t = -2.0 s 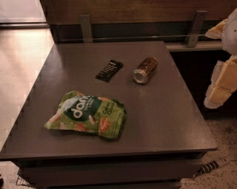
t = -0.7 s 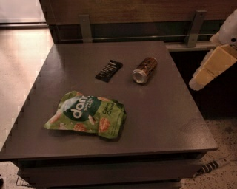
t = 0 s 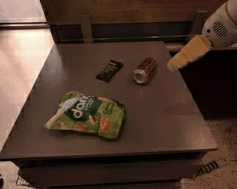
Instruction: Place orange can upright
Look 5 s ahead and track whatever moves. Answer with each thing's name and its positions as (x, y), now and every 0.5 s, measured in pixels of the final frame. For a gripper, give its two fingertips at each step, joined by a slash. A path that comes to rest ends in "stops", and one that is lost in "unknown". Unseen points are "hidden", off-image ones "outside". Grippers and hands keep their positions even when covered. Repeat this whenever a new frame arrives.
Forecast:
robot gripper: (170, 68)/(208, 43) (164, 58)/(211, 48) (159, 54)/(211, 53) (152, 52)/(207, 58) (144, 51)/(198, 63) (142, 50)/(193, 64) (140, 49)/(188, 66) (135, 54)/(179, 71) (134, 59)/(173, 76) (132, 65)/(167, 81) (133, 67)/(162, 81)

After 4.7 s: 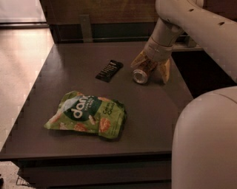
orange can: (146, 70) (146, 70) (147, 70) (150, 68) (158, 62) (166, 53) (174, 37) (173, 28) (170, 26) (168, 28) (167, 30)
robot gripper: (132, 66)/(165, 82) (133, 67)/(161, 81) (135, 68)/(157, 79) (138, 66)/(156, 76) (145, 60)/(164, 70) (152, 51)/(171, 61) (161, 36)/(179, 45) (160, 29)/(176, 37) (157, 27)/(171, 32) (156, 30)/(169, 33) (155, 32)/(167, 33)

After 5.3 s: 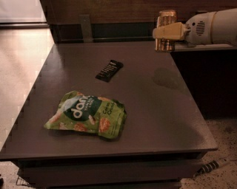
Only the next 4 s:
orange can: (166, 31) (162, 35) (156, 40) (152, 50) (147, 60) (145, 63) (145, 66) (147, 69) (147, 69)
robot gripper: (154, 34)/(166, 34) (150, 38)/(161, 35) (145, 44)/(156, 38) (142, 54)/(151, 46) (138, 65)/(147, 56) (136, 68)/(145, 58) (136, 71)/(145, 61) (137, 73)/(147, 63) (137, 73)/(147, 63)

